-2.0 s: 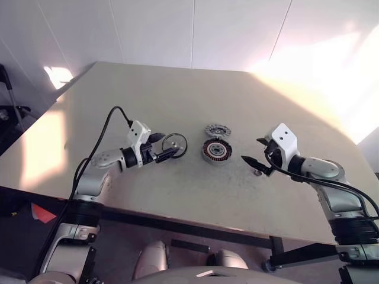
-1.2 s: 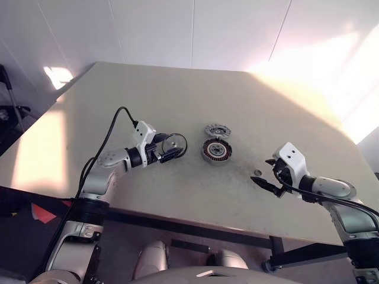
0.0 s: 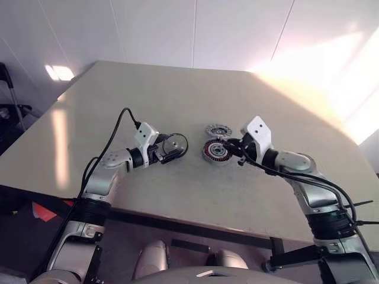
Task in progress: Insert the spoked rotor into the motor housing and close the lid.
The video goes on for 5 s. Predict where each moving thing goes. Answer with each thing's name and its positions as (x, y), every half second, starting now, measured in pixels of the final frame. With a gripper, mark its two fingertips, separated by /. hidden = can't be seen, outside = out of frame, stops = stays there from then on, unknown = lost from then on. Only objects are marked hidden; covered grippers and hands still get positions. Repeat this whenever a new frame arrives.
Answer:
small metal gear: (222, 141) (216, 149) stops
spoked rotor: (175, 146) (175, 146) (175, 146) (175, 146) (175, 146) (175, 146) (175, 146) (175, 146) (175, 146) (176, 143) (187, 147)
left gripper: (182, 150)/(170, 136) (181, 153)/(168, 138) (178, 153)/(165, 139) (178, 153)/(165, 139) (177, 153)/(164, 139) (177, 153)/(164, 138) (177, 153)/(164, 139) (176, 151)/(162, 138) (175, 148)/(160, 137) (173, 143)/(168, 146) (187, 148)/(182, 150)
right gripper: (223, 144)/(226, 140) (214, 149)/(219, 145) (213, 149)/(217, 145) (213, 148)/(218, 145) (213, 148)/(218, 145) (214, 148)/(219, 144) (214, 148)/(219, 145) (217, 141)/(222, 136) (216, 134)/(223, 130) (218, 122)/(224, 121) (220, 121)/(226, 120)

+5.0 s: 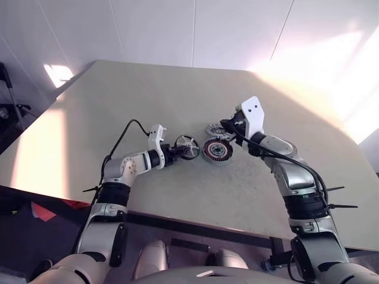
spoked rotor: (187, 147) (197, 146) (208, 146) (219, 145) stops
left gripper: (187, 148)/(182, 150) (196, 146)/(192, 149) (206, 143)/(203, 148) (215, 141)/(213, 147) (211, 134)/(208, 138) (201, 122)/(197, 125) (183, 146)/(175, 144) (182, 146)/(174, 143) (182, 142)/(172, 138) (179, 142)/(169, 138) (178, 143)/(168, 139)
right gripper: (220, 121)/(226, 120) (238, 120)/(244, 118) (258, 118)/(264, 117) (275, 117)/(281, 115) (272, 116)/(278, 115) (243, 116)/(249, 115) (224, 146)/(228, 143) (218, 147)/(223, 144) (238, 157)/(238, 144) (232, 160)/(230, 147) (230, 158)/(226, 145)

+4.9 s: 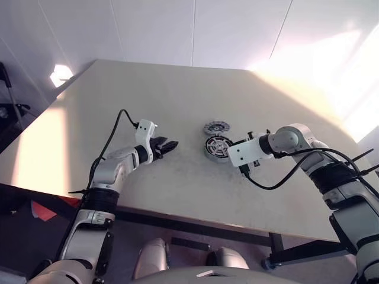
spoked rotor: (219, 147) (219, 146) (215, 146) (211, 149) (209, 151) (210, 152) (211, 152) (211, 153) (212, 153) (207, 147) (205, 144)
round motor housing: (219, 149) (218, 149) (214, 149) (210, 151) (208, 154) (210, 154) (210, 154) (211, 154) (212, 155) (207, 149) (205, 146)
round grey lid: (217, 128) (209, 128) (206, 128) hidden hidden hidden (232, 146) (233, 146) (236, 147) (235, 151) (235, 153)
right gripper: (230, 159)/(226, 146) (229, 156)/(224, 143) (226, 156)/(222, 142) (216, 160)/(215, 143) (205, 160)/(210, 143) (205, 157)/(211, 142) (211, 170)/(215, 147) (216, 171)/(217, 147) (219, 171)/(219, 148) (207, 160)/(206, 142) (201, 154)/(201, 138)

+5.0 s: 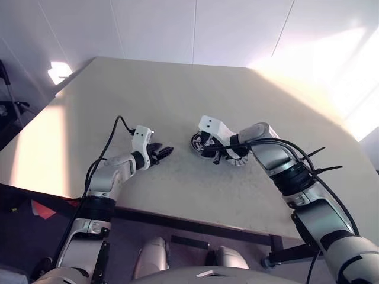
round grey lid: (235, 153) (234, 153) (233, 154) (232, 155) (229, 154) (228, 149) (209, 145) (202, 144) stops
left gripper: (174, 147)/(163, 144) (175, 148)/(165, 144) (179, 148)/(169, 144) (182, 149)/(173, 145) (181, 149)/(171, 144) (179, 149)/(169, 145) (178, 148)/(168, 144) (178, 146)/(167, 142) stops
right gripper: (201, 154)/(201, 138) (211, 135)/(213, 132) (236, 153)/(239, 157) (241, 159)/(244, 166) (224, 151)/(231, 162) (218, 139)/(223, 150) (202, 123)/(206, 130) (195, 121)/(209, 116) (191, 137)/(210, 125) (190, 145)/(207, 132) (193, 145)/(210, 132)

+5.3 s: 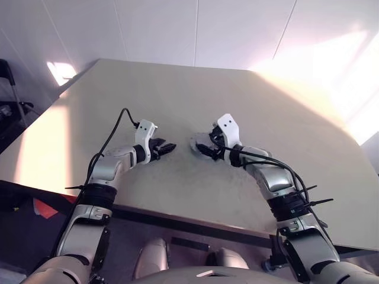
left gripper: (176, 144)/(166, 140) (176, 144)/(166, 140) (176, 144)/(166, 140) (176, 144)/(166, 140) (176, 144)/(166, 140) (176, 145)/(166, 141) (176, 146)/(166, 141) (176, 146)/(166, 142) (183, 141)/(174, 139) (200, 129)/(195, 130) (202, 135)/(197, 138)

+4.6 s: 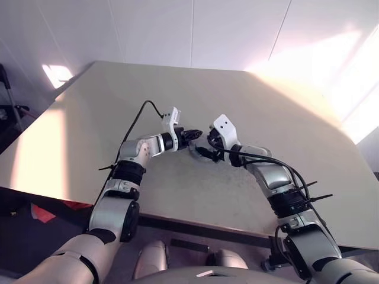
round motor housing: (203, 148) (203, 149) (204, 150) (207, 150) (210, 150) (208, 147) (206, 143) (205, 140) (203, 123) (198, 109) (192, 105)
round grey lid: (203, 145) (203, 146) (204, 147) (208, 147) (211, 147) (209, 144) (207, 140) (205, 136) (203, 119) (199, 105) (192, 101)
left gripper: (203, 132)/(198, 134) (202, 136)/(197, 139) (200, 139)/(196, 142) (201, 141)/(197, 143) (201, 142)/(197, 144) (200, 142)/(196, 144) (197, 142)/(194, 144) (196, 141)/(192, 142) (182, 127)/(180, 130) (175, 110)/(175, 120) (181, 97)/(184, 115)
right gripper: (195, 147)/(211, 133) (195, 148)/(211, 134) (198, 149)/(213, 136) (214, 149)/(223, 144) (229, 149)/(233, 151) (217, 146)/(222, 153) (200, 137)/(208, 150) (203, 136)/(209, 146) (204, 117)/(207, 129) (201, 102)/(203, 116) (194, 98)/(196, 113)

